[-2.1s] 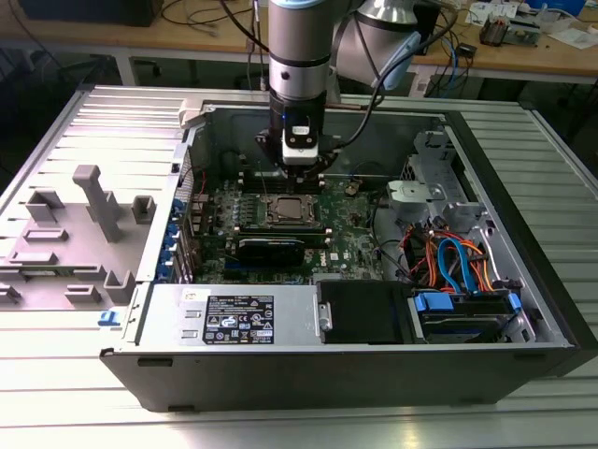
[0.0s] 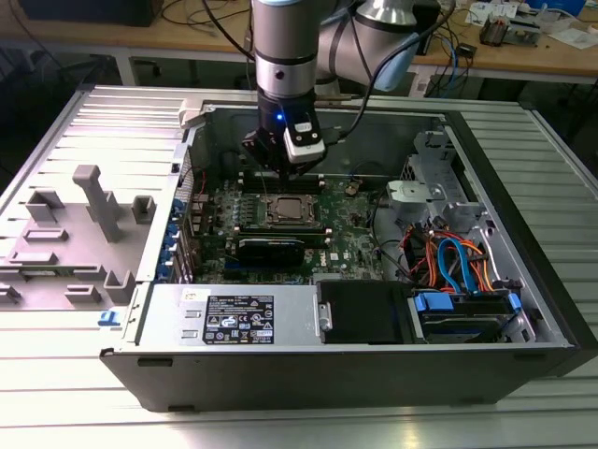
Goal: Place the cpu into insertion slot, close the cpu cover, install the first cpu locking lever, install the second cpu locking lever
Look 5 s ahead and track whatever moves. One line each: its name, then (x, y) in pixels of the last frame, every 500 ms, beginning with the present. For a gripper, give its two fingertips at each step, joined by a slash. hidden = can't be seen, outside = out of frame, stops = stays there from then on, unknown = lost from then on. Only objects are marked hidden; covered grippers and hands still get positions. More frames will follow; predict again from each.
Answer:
gripper: (284, 188)/(284, 188) (283, 186)/(282, 186) (279, 185)/(278, 185) (277, 184)/(277, 184) (276, 183)/(275, 183) (274, 183)/(273, 183) (270, 183)/(269, 183) (269, 183)/(268, 183) (266, 183)/(266, 183) (258, 182)/(258, 182) (255, 182)/(254, 182)

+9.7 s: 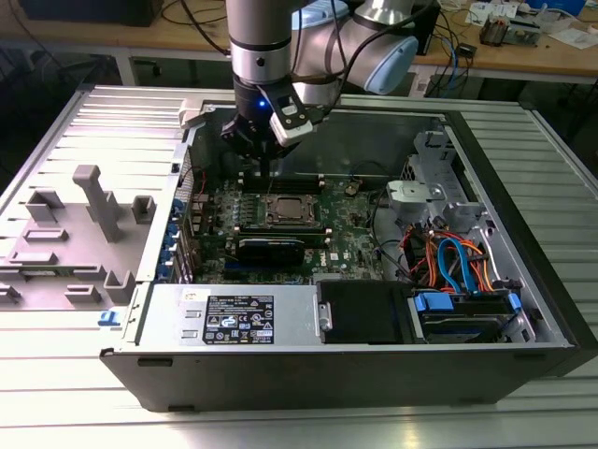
metal CPU locking lever: (272, 180) (275, 181) (278, 182) (281, 184) stops
gripper: (265, 174)/(265, 174) (268, 174)/(268, 174) (270, 174)/(269, 174) (270, 174)/(269, 174) (270, 174)/(269, 174) (270, 174)/(269, 174) (270, 175)/(269, 175) (272, 177)/(272, 177) (275, 179)/(274, 179) stops

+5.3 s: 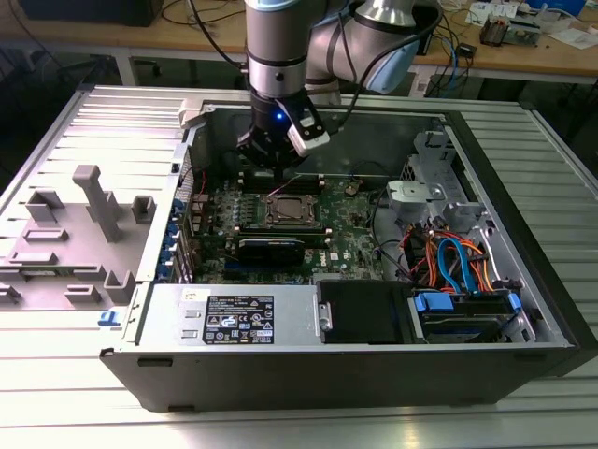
gripper: (277, 183)/(277, 183) (278, 184)/(278, 184) (279, 186)/(278, 186) (281, 187)/(280, 187) (283, 187)/(283, 187) (287, 188)/(287, 188) (290, 188)/(290, 188) (293, 189)/(292, 189) (295, 190)/(295, 190) stops

